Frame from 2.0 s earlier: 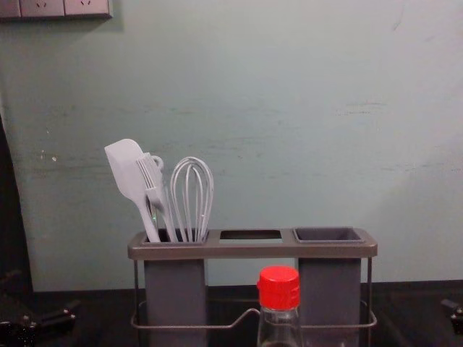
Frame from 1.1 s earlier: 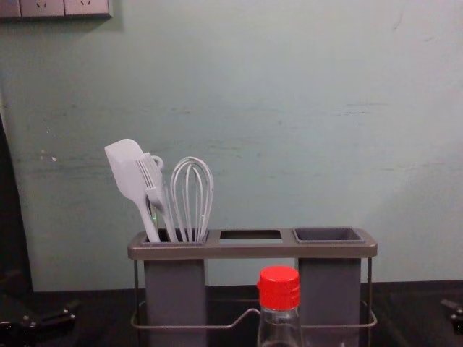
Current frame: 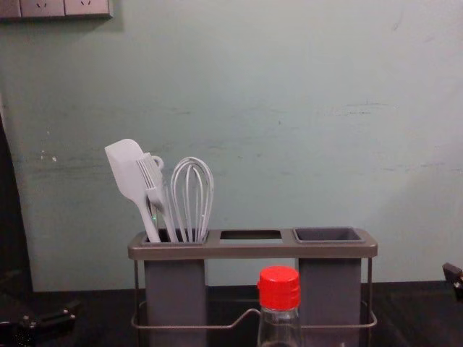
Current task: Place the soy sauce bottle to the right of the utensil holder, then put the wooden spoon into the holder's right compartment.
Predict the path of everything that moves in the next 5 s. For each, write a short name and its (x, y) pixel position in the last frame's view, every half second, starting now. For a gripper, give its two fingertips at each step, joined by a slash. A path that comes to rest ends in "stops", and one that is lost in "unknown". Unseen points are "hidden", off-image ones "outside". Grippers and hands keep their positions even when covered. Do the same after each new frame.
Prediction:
soy sauce bottle with red cap: (279, 318) (279, 318) (279, 318) (279, 318) (279, 318) (279, 318) (279, 318) (279, 318) (279, 318) (284, 315) (329, 306)
robot's right gripper: (449, 272)/outside (443, 249)/outside (363, 316)/(398, 273) (295, 338)/(329, 290) (254, 321)/(292, 277) (244, 309)/(283, 268) (244, 308)/(284, 268) (249, 299)/(277, 272) (257, 292)/(272, 277) (257, 292)/(272, 277) (291, 258)/(306, 242)

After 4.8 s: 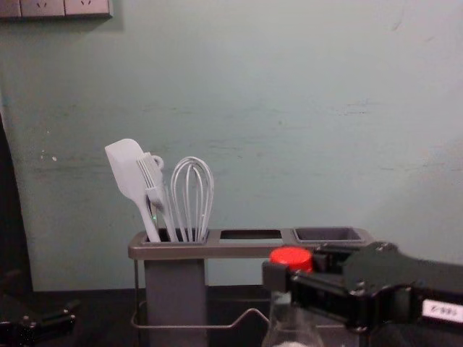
soy sauce bottle with red cap: (292, 309) (385, 300) (441, 295) hidden hidden (455, 278) (435, 276) (426, 281) (422, 284) (418, 286) (416, 287)
robot's right gripper: (266, 277)/(282, 261) (353, 258)/(366, 242) (460, 236)/outside outside outside (452, 204)/outside (419, 203)/(432, 197) (409, 215)/(422, 208) (405, 222)/(418, 215) (401, 225)/(415, 218) (396, 228)/(410, 221)

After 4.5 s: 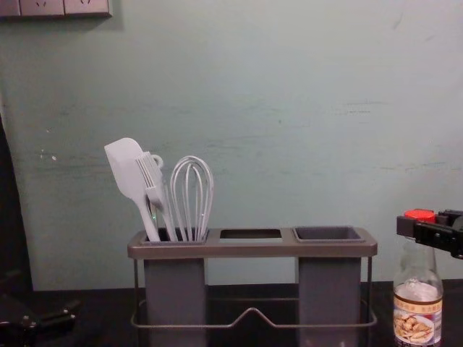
robot's right gripper: (401, 225)/(415, 218) (396, 228)/(410, 221) (395, 230)/(409, 223) (395, 231)/(408, 225) (388, 233)/(413, 221) (392, 226)/(429, 208) (416, 185)/(456, 167) (419, 173)/(446, 152) (342, 304)/(379, 272) outside outside

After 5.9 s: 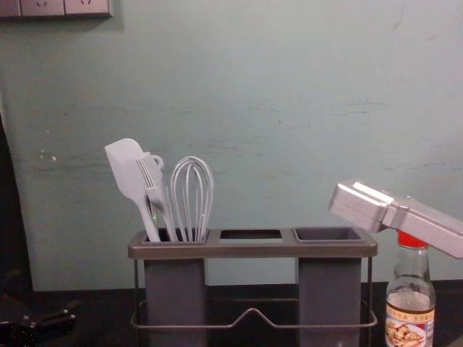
wooden spoon: hidden hidden hidden hidden hidden hidden hidden (320, 341) (345, 285) (358, 193) (343, 130)
robot's right gripper: outside outside outside outside outside outside outside outside (287, 287)/(322, 239) (276, 139)/(316, 99) (277, 66)/(317, 35)

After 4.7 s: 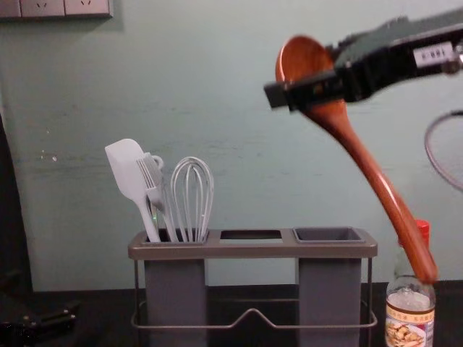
wooden spoon: (355, 150) (335, 117) (318, 117) (301, 131) (291, 145) (296, 157) (307, 156) (318, 155) (326, 160) (324, 189) (322, 220)
robot's right gripper: (274, 96)/(314, 60) (272, 67)/(310, 37) (259, 76)/(294, 46) (245, 97)/(278, 68) (233, 110)/(266, 82) (237, 126)/(269, 97) (254, 120)/(287, 90) (273, 117)/(306, 84) (287, 121)/(321, 89) (288, 148)/(323, 119) (285, 184)/(319, 154)

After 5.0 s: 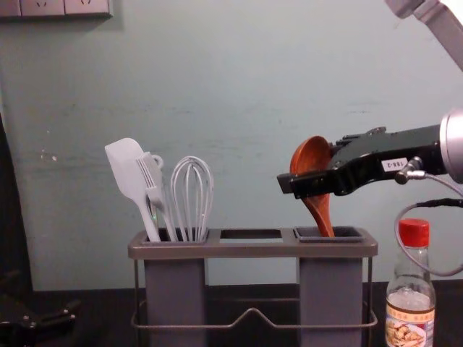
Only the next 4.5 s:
wooden spoon: (322, 220) (322, 225) (317, 235) (315, 238) (311, 240) stops
robot's right gripper: (285, 184)/(319, 154) (285, 188)/(319, 157) (283, 189)/(323, 154) (292, 183)/(335, 147) (344, 191)/(402, 151) (403, 227)/outside (425, 280)/outside (415, 301)/outside stops

